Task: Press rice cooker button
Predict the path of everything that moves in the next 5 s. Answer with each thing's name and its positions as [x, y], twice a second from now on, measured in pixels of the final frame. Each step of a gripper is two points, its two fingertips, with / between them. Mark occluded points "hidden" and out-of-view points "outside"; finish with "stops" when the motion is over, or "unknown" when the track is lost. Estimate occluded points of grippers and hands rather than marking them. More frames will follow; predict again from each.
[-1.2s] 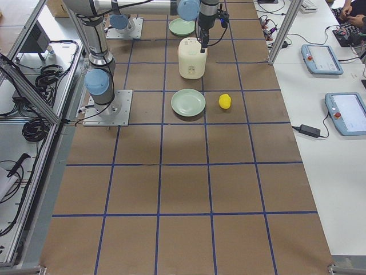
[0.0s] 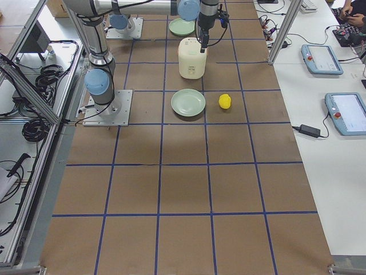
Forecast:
robot gripper: [202, 53]/[204, 53] [201, 52]/[203, 52] [199, 51]/[201, 51] [197, 49]/[198, 49] [194, 48]/[196, 48] [194, 48]/[196, 48] [195, 48]/[196, 48] [195, 48]/[197, 48] [195, 49]/[196, 49] [194, 51]/[196, 51] [194, 52]/[196, 52]

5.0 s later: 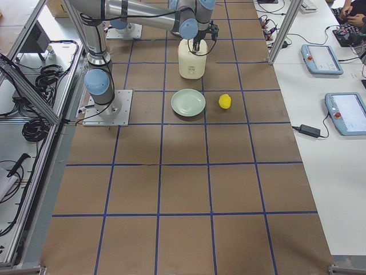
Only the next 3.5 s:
cream rice cooker: [192, 58] [192, 57] [192, 54] [192, 49] stops
robot gripper: [194, 52]/[196, 52] [195, 51]/[197, 51] [201, 49]/[202, 49] [209, 46]/[211, 46] [210, 48]/[212, 48] stops

